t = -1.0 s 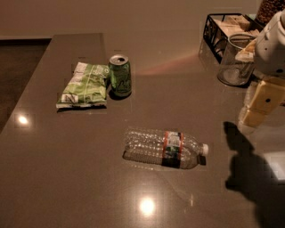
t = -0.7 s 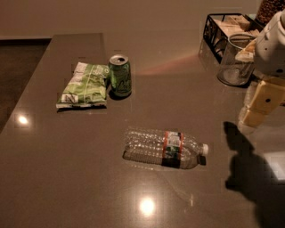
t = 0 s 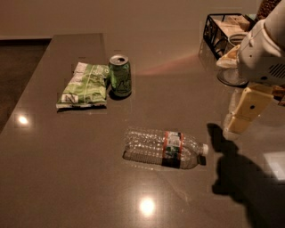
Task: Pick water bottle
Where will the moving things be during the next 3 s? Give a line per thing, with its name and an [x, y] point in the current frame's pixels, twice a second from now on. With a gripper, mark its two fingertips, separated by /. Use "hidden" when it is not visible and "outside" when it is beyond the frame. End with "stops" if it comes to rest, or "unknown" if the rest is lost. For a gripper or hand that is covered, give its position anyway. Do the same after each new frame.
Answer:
robot gripper: [230, 137]/[218, 64] [211, 150]/[198, 77] [195, 165]/[183, 92] [183, 176]/[171, 105] [175, 178]/[165, 116] [173, 165]/[166, 123] [171, 153]/[167, 130]

